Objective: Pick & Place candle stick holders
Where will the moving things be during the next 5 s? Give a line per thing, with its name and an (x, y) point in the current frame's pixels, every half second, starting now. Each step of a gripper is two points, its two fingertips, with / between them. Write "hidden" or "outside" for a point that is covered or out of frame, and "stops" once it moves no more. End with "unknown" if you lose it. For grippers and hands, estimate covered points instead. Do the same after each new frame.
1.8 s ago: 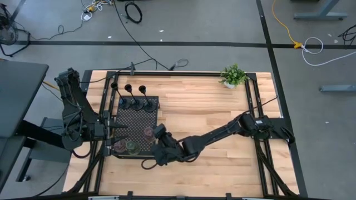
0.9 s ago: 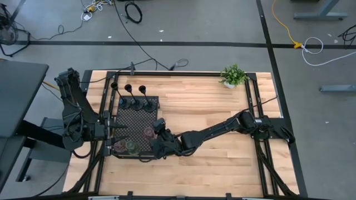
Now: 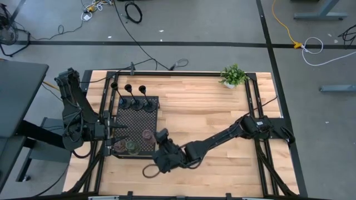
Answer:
left gripper: (128, 127)/(128, 136) (128, 127)/(128, 136) (128, 127)/(128, 136) (127, 122)/(128, 132) (125, 118)/(126, 127) (123, 114)/(125, 122) (122, 109)/(123, 118) (121, 114)/(122, 122) (121, 117)/(122, 126) (120, 117)/(118, 124) (119, 105)/(118, 112)
right gripper: (147, 142)/(153, 138) (146, 141)/(152, 138) (144, 146)/(152, 140) (157, 144)/(165, 139) (178, 134)/(183, 130) (198, 124)/(201, 121) (219, 113)/(220, 112) (220, 112)/(220, 111) (221, 110)/(222, 108) (228, 104)/(229, 103) (229, 103)/(230, 102)

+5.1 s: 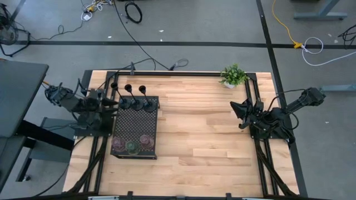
left gripper: (118, 103)/(118, 110) (115, 96)/(115, 102) (114, 95)/(115, 101) (114, 95)/(115, 101) (114, 95)/(115, 101) (114, 95)/(115, 101) (114, 95)/(115, 101) (114, 95)/(115, 101) (114, 95)/(115, 101) (114, 97)/(115, 103) (115, 101)/(115, 106)
right gripper: (230, 103)/(230, 102) (235, 99)/(236, 97) (242, 93)/(243, 92) (246, 86)/(248, 85) (249, 82)/(250, 81) (251, 80)/(253, 79) (242, 91)/(243, 90) (228, 108)/(228, 107) (225, 113)/(225, 111) stops

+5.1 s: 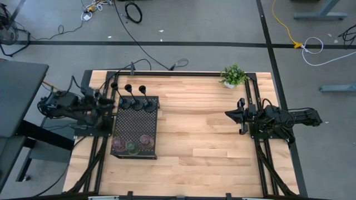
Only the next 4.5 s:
left gripper: (115, 101)/(115, 107) (122, 106)/(122, 113) (132, 110)/(132, 117) (139, 112)/(138, 119) stops

